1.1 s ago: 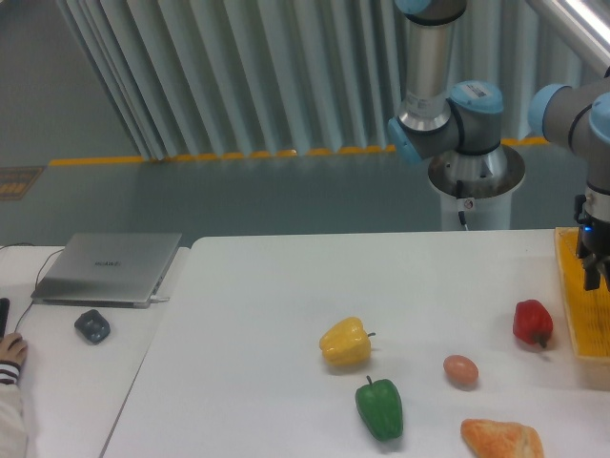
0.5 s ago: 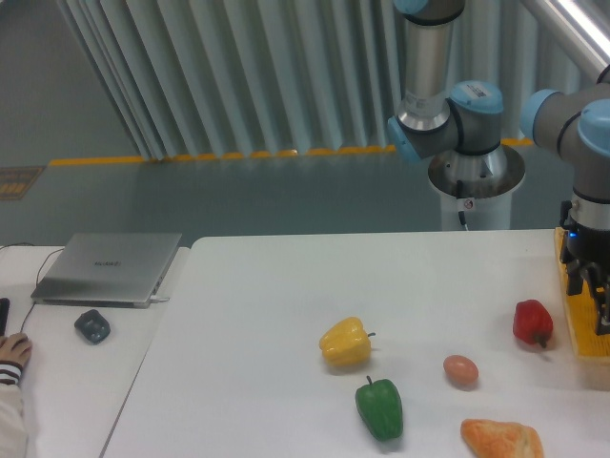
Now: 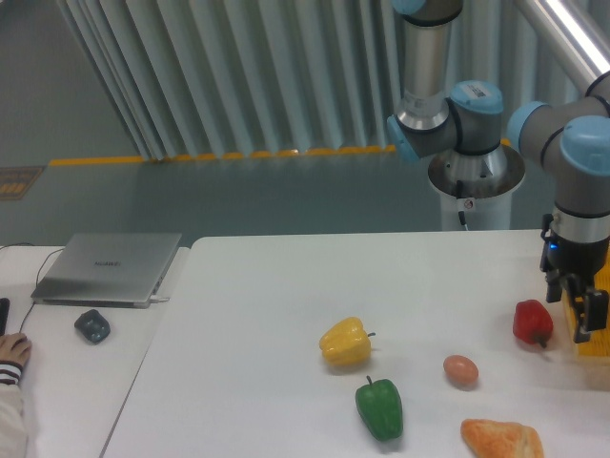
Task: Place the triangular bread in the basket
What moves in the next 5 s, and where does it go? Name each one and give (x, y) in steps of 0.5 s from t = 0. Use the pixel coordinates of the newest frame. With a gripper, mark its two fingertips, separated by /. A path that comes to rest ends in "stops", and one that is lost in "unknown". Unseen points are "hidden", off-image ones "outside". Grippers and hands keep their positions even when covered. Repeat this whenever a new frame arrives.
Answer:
triangular bread: (505, 443) (505, 443) (505, 443) (505, 443) (505, 443) (505, 443) (505, 443) (505, 443) (505, 443) (512, 439) (521, 434)
gripper: (579, 338)/(554, 301) (555, 358)/(518, 323) (531, 391)/(499, 355) (531, 416)/(503, 379) (534, 432)/(505, 394) (533, 443)/(503, 403) (533, 444)/(504, 407) (537, 445)/(507, 407) (530, 446)/(501, 407) (526, 441)/(509, 418) (523, 434)/(513, 420)

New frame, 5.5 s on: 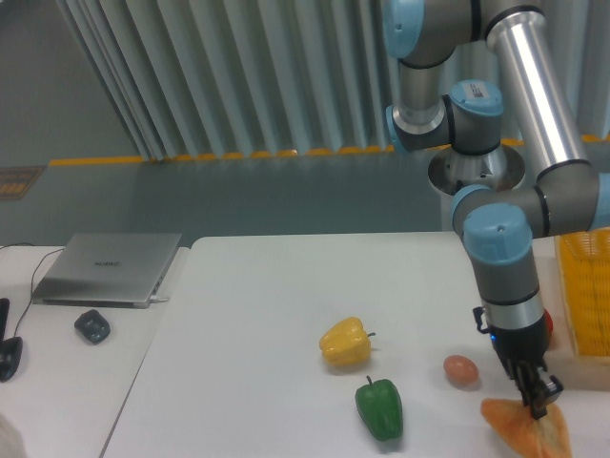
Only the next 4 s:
triangular bread: (530, 429) (564, 392) (593, 351) hidden hidden hidden hidden hidden hidden
gripper: (538, 417)/(530, 409) (573, 372)/(564, 365) (608, 339)/(602, 331) outside outside outside outside outside (608, 342)/(596, 300)

